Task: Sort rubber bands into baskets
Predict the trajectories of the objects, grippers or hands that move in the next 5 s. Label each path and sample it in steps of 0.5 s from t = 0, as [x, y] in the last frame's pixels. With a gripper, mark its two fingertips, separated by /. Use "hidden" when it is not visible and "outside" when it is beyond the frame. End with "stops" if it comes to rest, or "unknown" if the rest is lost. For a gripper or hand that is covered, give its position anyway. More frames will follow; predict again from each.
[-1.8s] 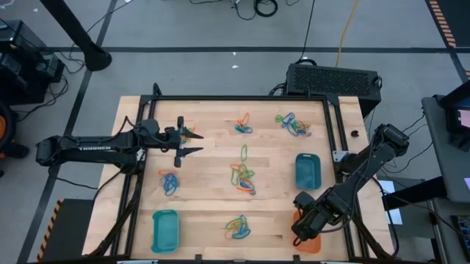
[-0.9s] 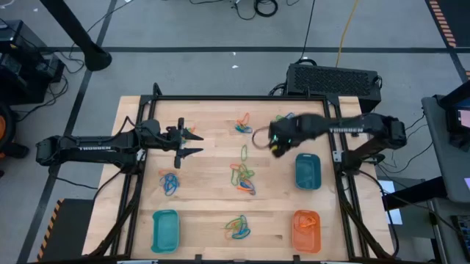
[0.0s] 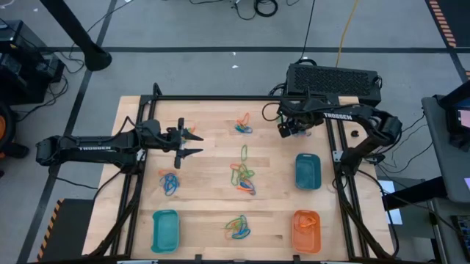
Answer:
robot's left gripper: [204, 140]/[203, 150] [204, 140]/[203, 150] [204, 140]/[203, 150] [204, 140]/[203, 150] [209, 141]/[208, 151] [215, 141]/[214, 150] stops
robot's right gripper: [295, 130]/[300, 128] [293, 131]/[297, 129] [295, 130]/[296, 130] [292, 131]/[297, 129] [288, 132]/[293, 131] [289, 135]/[294, 134] [290, 133]/[294, 131] [290, 135]/[293, 134] [290, 134]/[291, 134] [286, 129]/[286, 129] [283, 124]/[283, 124]

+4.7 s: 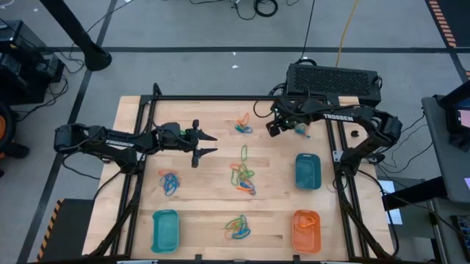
robot's left gripper: [217, 140]/[217, 149] [217, 140]/[217, 150] [217, 140]/[217, 150] [217, 140]/[217, 150] [218, 145]/[217, 154] [221, 160]/[218, 170] [221, 165]/[217, 175] [222, 161]/[218, 171] [222, 161]/[218, 171] [222, 161]/[218, 171] [220, 165]/[216, 174]
robot's right gripper: [281, 125]/[281, 125] [288, 123]/[288, 123] [287, 122]/[288, 122] [281, 126]/[281, 126] [260, 141]/[260, 141] [264, 181]/[264, 181] [290, 229]/[290, 229] [301, 239]/[301, 239] [307, 235]/[308, 234] [303, 231]/[307, 228] [278, 214]/[280, 209]

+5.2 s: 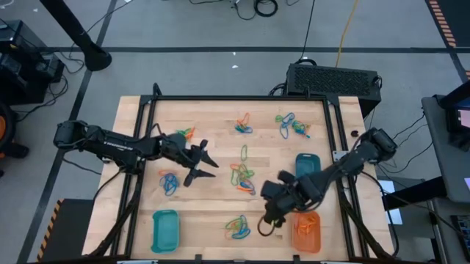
robot's left gripper: [218, 167]/[215, 177] [213, 166]/[212, 175] [210, 160]/[210, 169] [209, 159]/[210, 168] [209, 159]/[210, 168] [209, 159]/[210, 168] [211, 159]/[211, 168] [214, 164]/[211, 174] [222, 168]/[219, 178] [235, 178]/[230, 187] [235, 173]/[231, 182]
robot's right gripper: [267, 202]/[268, 197] [241, 176]/[242, 171] [231, 165]/[232, 160] [229, 166]/[230, 162] [230, 168]/[232, 164] [231, 166]/[231, 166] [224, 167]/[224, 167] [229, 175]/[229, 175] [260, 207]/[260, 207] [291, 232]/[291, 232] [299, 235]/[299, 235]

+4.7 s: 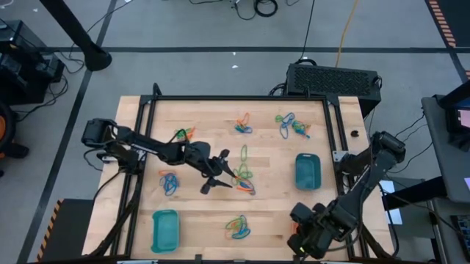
robot's left gripper: [236, 178]/[232, 187] [235, 170]/[231, 179] [235, 170]/[231, 179] [234, 170]/[230, 179] [226, 172]/[222, 180] [211, 171]/[208, 181] [195, 146]/[198, 154] [185, 133]/[189, 139] [184, 133]/[189, 140] [189, 133]/[193, 140] [186, 130]/[191, 136]
robot's right gripper: [298, 233]/[298, 233] [301, 231]/[301, 231] [303, 226]/[303, 226] [302, 228]/[304, 225] [301, 227]/[305, 223] [276, 216]/[278, 211] [248, 190]/[248, 184] [220, 155]/[220, 150] [226, 153]/[226, 148] [227, 146]/[228, 141] [227, 141]/[228, 136]

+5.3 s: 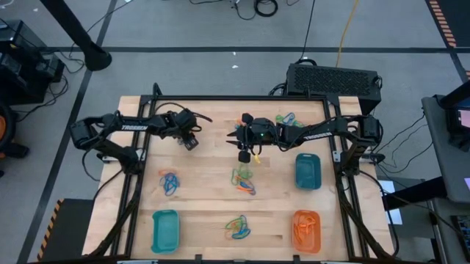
orange rubber band: hidden hidden hidden [201, 143] [203, 144] [204, 144] [205, 144] [206, 145] [211, 145] [220, 141] [248, 138]
green rubber band: hidden hidden hidden [192, 147] [193, 147] [195, 147] [195, 147] [197, 147] [200, 149] [206, 153] [206, 153]
robot's left gripper: [188, 129]/[193, 135] [187, 132]/[190, 135] [191, 131]/[191, 132] [195, 137]/[195, 137] [201, 142]/[201, 142] [200, 142]/[200, 142] [200, 142]/[200, 142] [201, 142]/[201, 142] [192, 132]/[194, 138] [201, 141]/[203, 148] [206, 150]/[207, 157]
robot's right gripper: [226, 140]/[227, 136] [227, 141]/[227, 136] [227, 141]/[227, 136] [222, 142]/[222, 137] [209, 147]/[211, 140] [209, 156]/[210, 144] [208, 149]/[210, 139] [209, 144]/[209, 143] [213, 142]/[213, 142] [223, 136]/[223, 136] [246, 134]/[246, 134]

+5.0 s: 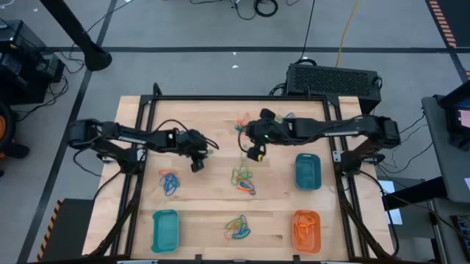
orange rubber band: [248, 138] [275, 159] [289, 193] hidden hidden hidden hidden hidden hidden [308, 234] [308, 234]
robot's left gripper: [206, 150]/[207, 157] [214, 147]/[215, 154] [227, 152]/[226, 160] [228, 153]/[226, 161] [227, 158]/[225, 166] [227, 159]/[225, 167] [227, 159]/[225, 167] [226, 174]/[222, 182] [234, 184]/[230, 192] [239, 186]/[235, 193] [239, 184]/[235, 192]
robot's right gripper: [246, 134]/[246, 134] [273, 160]/[273, 160] [290, 198]/[290, 198] [306, 225]/[306, 225] [304, 241]/[304, 241] [310, 234]/[310, 233] [312, 235]/[315, 232] [296, 228]/[298, 224] [271, 203]/[273, 199] [260, 196]/[262, 191] [248, 197]/[249, 192]

